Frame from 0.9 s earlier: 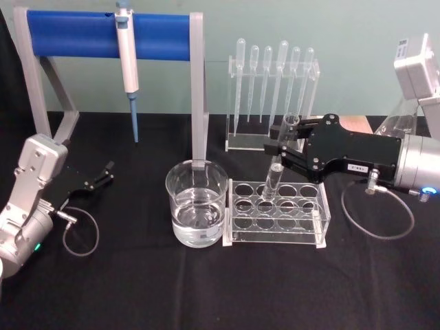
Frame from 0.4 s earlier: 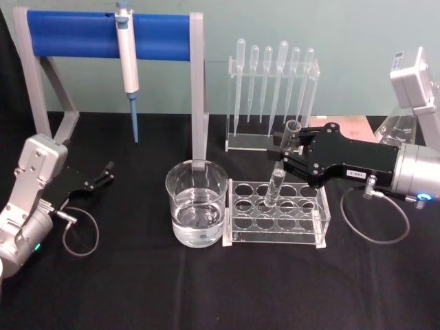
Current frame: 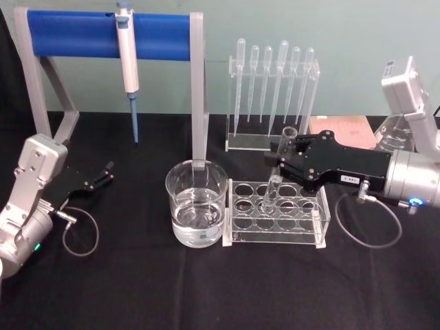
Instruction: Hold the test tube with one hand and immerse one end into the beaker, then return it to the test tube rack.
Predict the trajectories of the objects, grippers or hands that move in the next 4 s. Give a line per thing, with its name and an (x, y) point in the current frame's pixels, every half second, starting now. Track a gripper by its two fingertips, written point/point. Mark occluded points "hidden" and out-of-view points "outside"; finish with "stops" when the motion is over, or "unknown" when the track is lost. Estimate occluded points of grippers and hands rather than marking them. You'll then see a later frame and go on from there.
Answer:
glass test tube: (278, 171) (278, 181) (276, 188) (274, 195) (274, 197) stops
robot's right gripper: (269, 160)/(273, 150) (269, 172)/(273, 162) (266, 181)/(271, 172) (265, 183)/(271, 171) (260, 181)/(275, 151) (295, 139)/(327, 106) (341, 165)/(383, 148) (330, 179)/(369, 161) (332, 177)/(371, 160)

